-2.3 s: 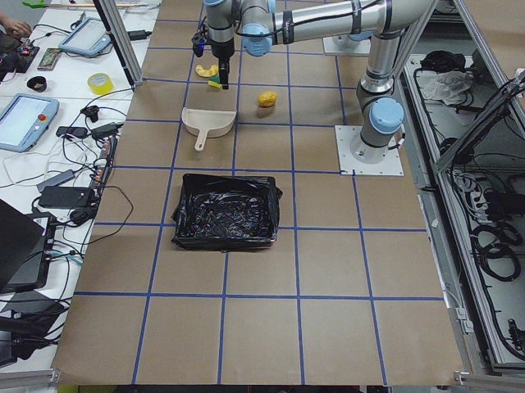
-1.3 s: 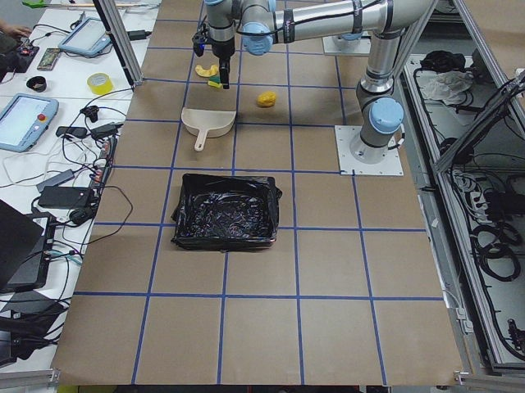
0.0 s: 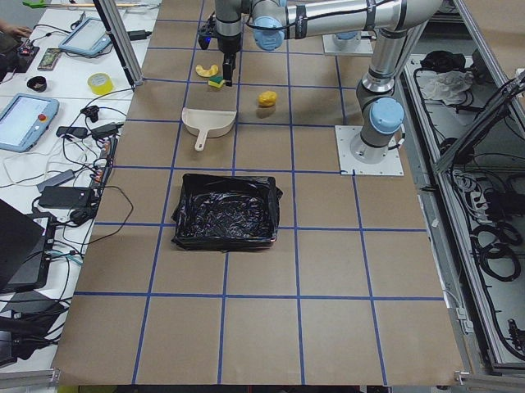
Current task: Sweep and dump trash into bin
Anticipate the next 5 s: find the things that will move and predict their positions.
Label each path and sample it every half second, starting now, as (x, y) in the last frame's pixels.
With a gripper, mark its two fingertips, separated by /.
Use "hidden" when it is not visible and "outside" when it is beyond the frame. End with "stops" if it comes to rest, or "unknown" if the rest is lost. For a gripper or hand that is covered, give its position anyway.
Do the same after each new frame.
hand brush with black bristles: hidden hidden (220, 25) (218, 42) (215, 59) (220, 72) (226, 82) hidden hidden hidden hidden
yellow-green sponge: (217, 81) (217, 81) (217, 81) hidden hidden hidden hidden hidden hidden hidden (243, 121)
orange-yellow potato-shaped item: (267, 99) (267, 99) (267, 99) hidden hidden hidden hidden (268, 108) (269, 110) stops
robot's left gripper: (228, 87)/(231, 71) (205, 110)/(218, 95) (187, 127)/(208, 118) (181, 138)/(204, 135) (188, 146)/(210, 145) (192, 145)/(212, 144) (199, 145)/(208, 144) stops
robot's right gripper: (253, 18)/(251, 12) (251, 15)/(250, 12) (244, 25)/(244, 21) (239, 42)/(238, 38) (239, 60)/(239, 56) (245, 74)/(245, 70) (254, 90)/(254, 86) (259, 104)/(259, 100) (253, 112)/(254, 109) (247, 114)/(248, 111) (251, 86)/(252, 82)

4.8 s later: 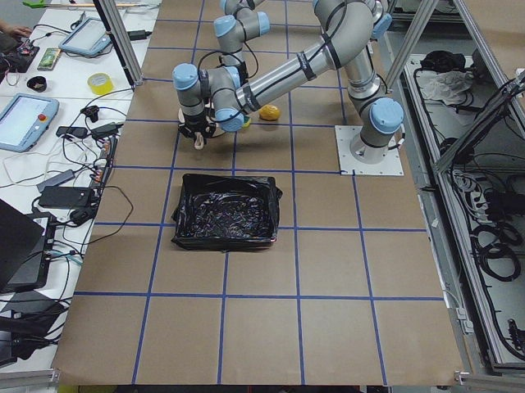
beige dustpan: (206, 123) (208, 130) (209, 137) (213, 141) (220, 141) (227, 141) (231, 141) (231, 141) (231, 141) (237, 147) (245, 150)
hand brush with black bristles: hidden hidden hidden (258, 71) (264, 86) (270, 101) (273, 111) hidden hidden hidden (247, 90)
pale yellow croissant: hidden hidden hidden (220, 141) (226, 140) (233, 140) (237, 140) (238, 141) (239, 143) (245, 148) (252, 151)
yellow-green sponge: (243, 121) hidden hidden hidden hidden hidden hidden hidden (233, 136) (238, 142) (245, 146)
orange-yellow potato-shaped item: (269, 113) (269, 113) (269, 113) (269, 113) hidden hidden hidden hidden (277, 131) hidden hidden
robot's left gripper: (197, 143)/(205, 143) (196, 147)/(204, 148) (193, 160)/(201, 161) (207, 162)/(215, 163) (214, 161)/(222, 163) (218, 160)/(225, 162) (218, 160)/(225, 161) (217, 160)/(225, 161) (215, 160)/(223, 162) (216, 164)/(224, 166) (231, 171)/(239, 172)
robot's right gripper: (246, 101)/(248, 98) (261, 65)/(262, 61) (276, 60)/(277, 56) (297, 77)/(298, 72) (313, 95)/(315, 90) (304, 109)/(306, 104) (286, 123)/(288, 119) (272, 130)/(274, 126) (262, 131)/(264, 127) (269, 104)/(271, 100) (281, 94)/(282, 89)

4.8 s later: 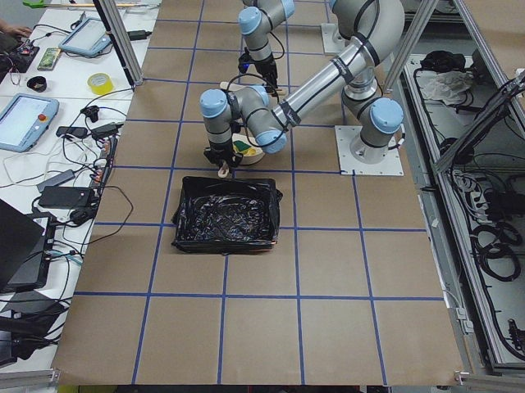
beige dustpan: (241, 150) (250, 150) (260, 150) (267, 150) (267, 149) (265, 148) (261, 144) (249, 135) (239, 129) (232, 129) (231, 155)
hand brush with black bristles: (247, 90) hidden hidden hidden hidden hidden (252, 90) (235, 51) (224, 23) (224, 16) (226, 15)
pale yellow croissant: (249, 151) (257, 151) (265, 151) (272, 151) (272, 150) (271, 148) (269, 146) hidden hidden (232, 137) (237, 163)
yellow-green sponge: (241, 147) (251, 146) (260, 146) (268, 146) (268, 145) (267, 143) (265, 140) hidden hidden (232, 128) (237, 153)
orange-yellow potato-shaped item: hidden hidden hidden (282, 134) (280, 138) (277, 137) (275, 132) hidden hidden (248, 112) (251, 136)
robot's left gripper: (224, 170)/(232, 172) (242, 172)/(250, 173) (252, 171)/(260, 172) (253, 170)/(261, 171) (252, 170)/(261, 171) (252, 169)/(260, 170) (251, 166)/(259, 167) (247, 164)/(255, 164) (240, 161)/(249, 160) (239, 170)/(248, 167) (244, 192)/(254, 187)
robot's right gripper: (275, 97)/(277, 92) (292, 98)/(294, 93) (306, 123)/(307, 118) (300, 133)/(302, 129) (294, 140)/(295, 136) (291, 135)/(293, 131) (281, 95)/(283, 91) (258, 46)/(259, 42) (249, 16)/(249, 12) stops

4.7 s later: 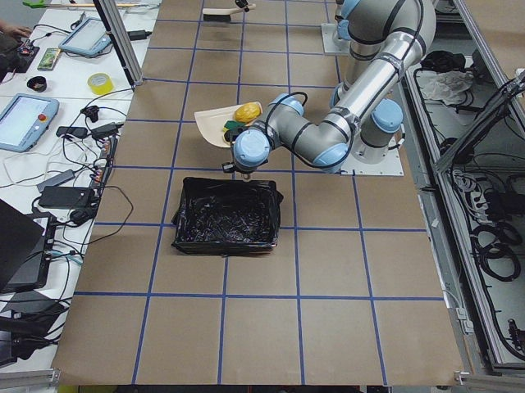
beige dustpan: (230, 129) (232, 168) (234, 206) (233, 211) (232, 216) (225, 200) (223, 175) (222, 150) (211, 129) (200, 109) (198, 109)
pale yellow croissant: (232, 137) (239, 176) (246, 214) (238, 213) (229, 213) hidden hidden (220, 201) stops
yellow-green sponge: (232, 128) (239, 165) (245, 202) (238, 205) (231, 208) hidden hidden (222, 209) stops
orange-yellow potato-shaped item: (248, 112) (252, 147) (257, 180) (255, 188) (253, 196) hidden hidden (250, 201) stops
robot's left gripper: (239, 173)/(248, 170) (251, 204)/(260, 199) (266, 244)/(276, 238) (248, 257)/(259, 252) (229, 238)/(241, 235) (216, 201)/(229, 200) (214, 195)/(226, 195) (208, 163)/(219, 164) (199, 137)/(208, 137) (195, 132)/(204, 131) (192, 132)/(200, 131)
robot's right gripper: (249, 13)/(250, 10) (252, 14)/(252, 10) (252, 15)/(252, 11) (250, 16)/(250, 9) (243, 5)/outside outside outside outside outside stops

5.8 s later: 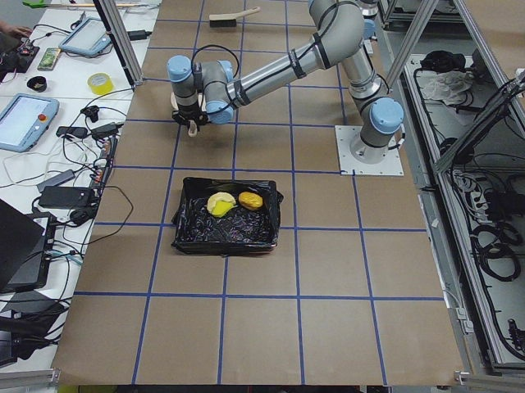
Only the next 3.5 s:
beige dustpan: (199, 107) (205, 116) (207, 119) stops
robot's left gripper: (191, 130)/(199, 130) (196, 136)/(204, 136) (197, 140)/(206, 141) (186, 134)/(209, 134) (186, 111)/(208, 105) (198, 93)/(217, 81) (213, 86)/(225, 68) (224, 85)/(228, 65)

